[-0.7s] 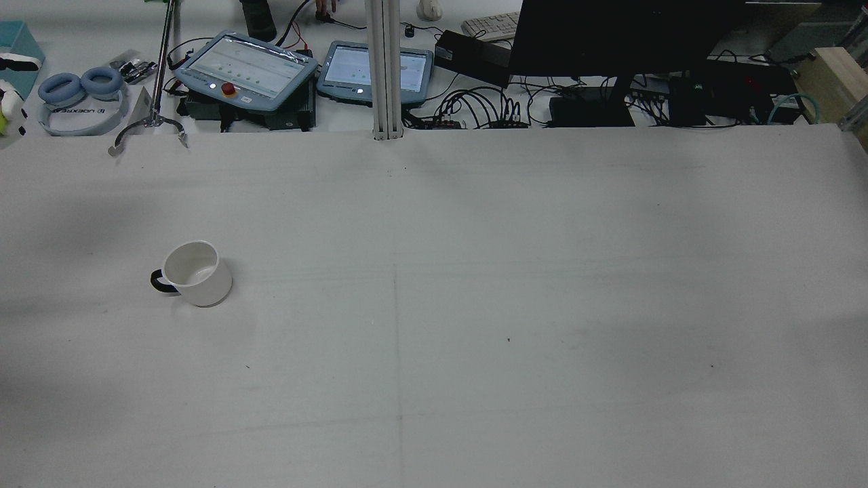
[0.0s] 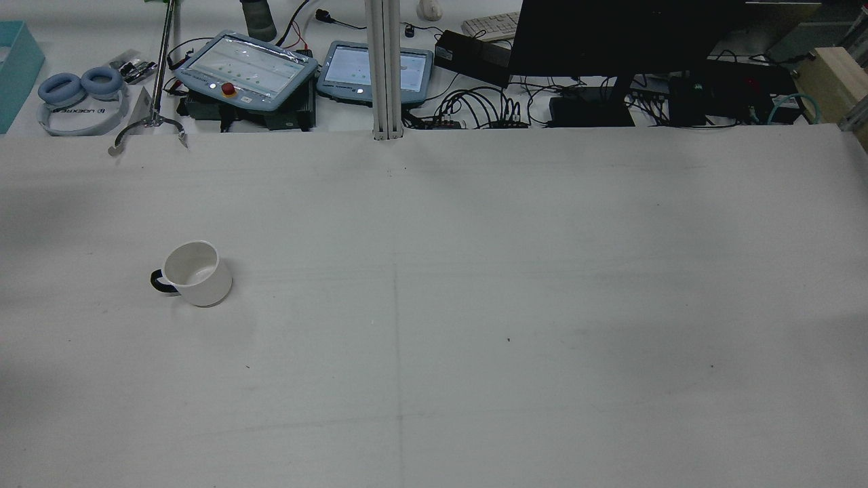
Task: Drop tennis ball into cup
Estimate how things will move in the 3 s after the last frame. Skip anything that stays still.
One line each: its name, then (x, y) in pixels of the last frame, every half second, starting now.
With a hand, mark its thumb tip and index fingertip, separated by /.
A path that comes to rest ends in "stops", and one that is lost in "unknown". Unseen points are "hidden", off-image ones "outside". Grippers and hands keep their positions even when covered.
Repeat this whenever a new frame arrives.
yellow tennis ball: hidden hidden (171, 209) (167, 212) (161, 218) (175, 239) (191, 262)
robot hand: outside outside (163, 232)/(206, 206) (165, 232)/(200, 212) (169, 232)/(191, 221) (120, 186)/(155, 175) (63, 133)/(116, 121)

